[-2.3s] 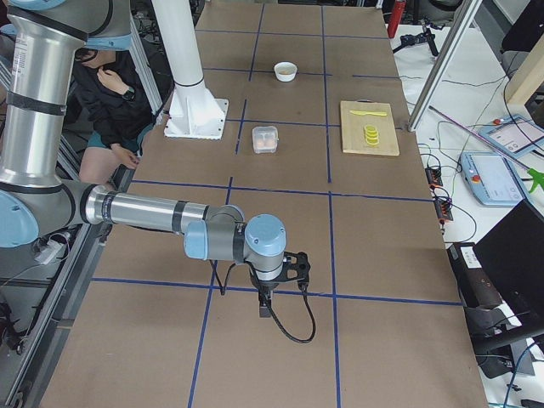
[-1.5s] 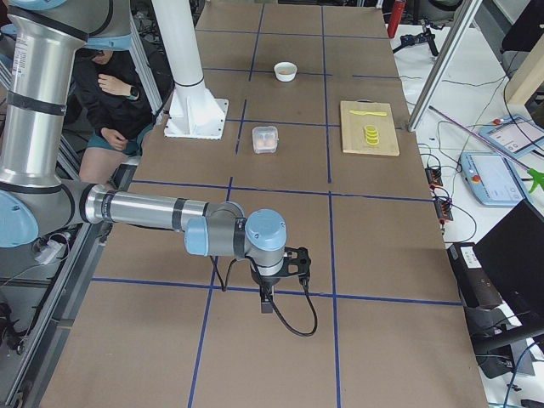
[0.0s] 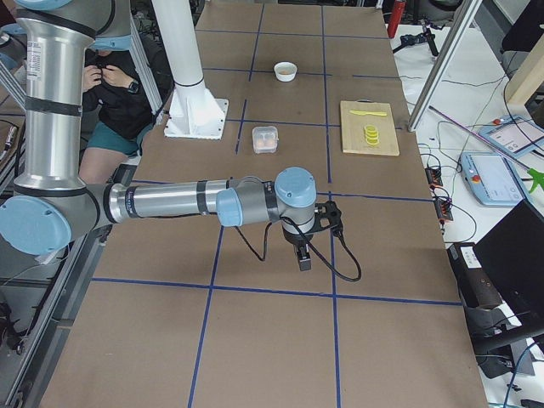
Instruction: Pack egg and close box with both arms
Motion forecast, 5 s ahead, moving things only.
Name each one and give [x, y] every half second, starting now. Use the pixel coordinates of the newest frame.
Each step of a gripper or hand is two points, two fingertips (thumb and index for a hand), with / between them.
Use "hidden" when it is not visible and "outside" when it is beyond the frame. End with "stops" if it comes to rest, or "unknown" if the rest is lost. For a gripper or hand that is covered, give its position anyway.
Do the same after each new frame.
hand on the left: [99, 71]/[101, 77] [99, 67]/[101, 73] [99, 64]/[101, 69] [103, 64]/[106, 69] [106, 65]/[109, 69] [106, 68]/[109, 72] [104, 86]/[107, 93] [102, 105]/[105, 113] [104, 125]/[108, 135] [111, 144]/[117, 154] [111, 144]/[118, 153]
hand on the right: [107, 66]/[102, 71] [107, 65]/[102, 67] [107, 63]/[102, 65] [110, 63]/[105, 66] [112, 64]/[107, 68] [111, 67]/[106, 71] [107, 89]/[101, 96] [104, 111]/[97, 120] [101, 125]/[94, 136] outside outside
robot's left gripper: outside [324, 12]/[316, 18] [310, 41]/[307, 46] [297, 56]/[296, 61] [288, 66]/[286, 71] [287, 67]/[284, 72] [287, 70]/[283, 75] [287, 72]/[284, 77] [286, 73]/[283, 79] stops

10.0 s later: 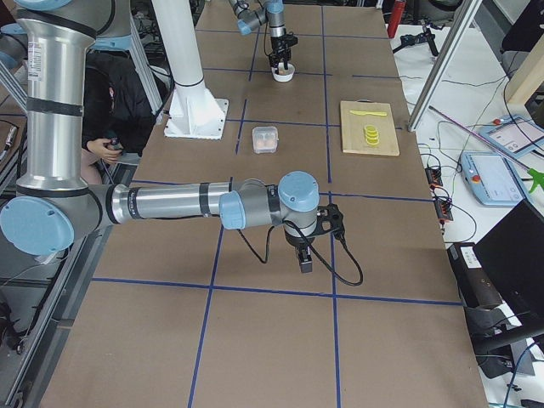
brown egg: [281, 68] [282, 68] [282, 69] [282, 69] [283, 69] [285, 66] [287, 68] [289, 76] [279, 94] [267, 113] [262, 128]
hand on the left: [110, 141]/[120, 152] [110, 141]/[120, 152] [110, 142]/[120, 153] [111, 143]/[119, 154] [112, 148]/[118, 158] [114, 150]/[117, 159] [114, 151]/[117, 159] [115, 151]/[117, 160] [114, 152]/[116, 162] stops
robot's left gripper: [284, 73]/[276, 77] [284, 73]/[276, 77] [283, 74]/[276, 77] [283, 74]/[276, 78] [283, 74]/[277, 77] [284, 71]/[278, 74] [292, 69]/[285, 70] [296, 77]/[288, 77] [283, 96]/[274, 97] [272, 118]/[263, 120] [266, 131]/[256, 132]

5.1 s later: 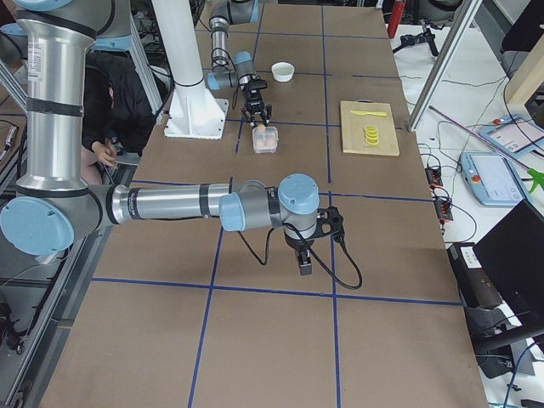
hand on the left: [113, 154]/[116, 165] [113, 154]/[116, 165] [112, 150]/[119, 160] [112, 144]/[122, 153] [111, 142]/[122, 150] [110, 141]/[121, 150] [109, 141]/[120, 150] [106, 142]/[117, 150] stops
hand on the right: [110, 144]/[115, 155] [110, 144]/[115, 155] outside outside outside outside outside outside [109, 143]/[104, 156] [109, 142]/[104, 155] outside
robot's left gripper: [265, 131]/[256, 133] [263, 132]/[254, 134] [266, 129]/[251, 132] [273, 122]/[255, 125] [292, 103]/[275, 108] [317, 59]/[305, 65] [317, 33]/[311, 41] [315, 5]/[312, 14] outside outside outside
robot's right gripper: [297, 241]/[304, 269] [297, 241]/[304, 269] [297, 241]/[303, 269] [297, 241]/[303, 270] [295, 242]/[301, 271] [293, 246]/[299, 274] [278, 269]/[281, 298] [271, 272]/[273, 302] [278, 264]/[281, 294] [285, 256]/[289, 285] [290, 234]/[297, 261]

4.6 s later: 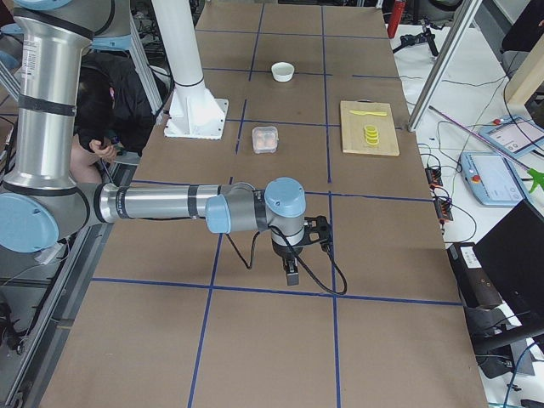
robot's right gripper: [287, 252]/[292, 280] [291, 228]/[297, 253] [289, 207]/[290, 214] [282, 171]/[282, 172] [277, 138]/[277, 139] [278, 125]/[278, 126] [292, 138]/[291, 141] [304, 177]/[304, 182] [307, 205]/[311, 226] [294, 254]/[298, 281] [282, 271]/[283, 300]

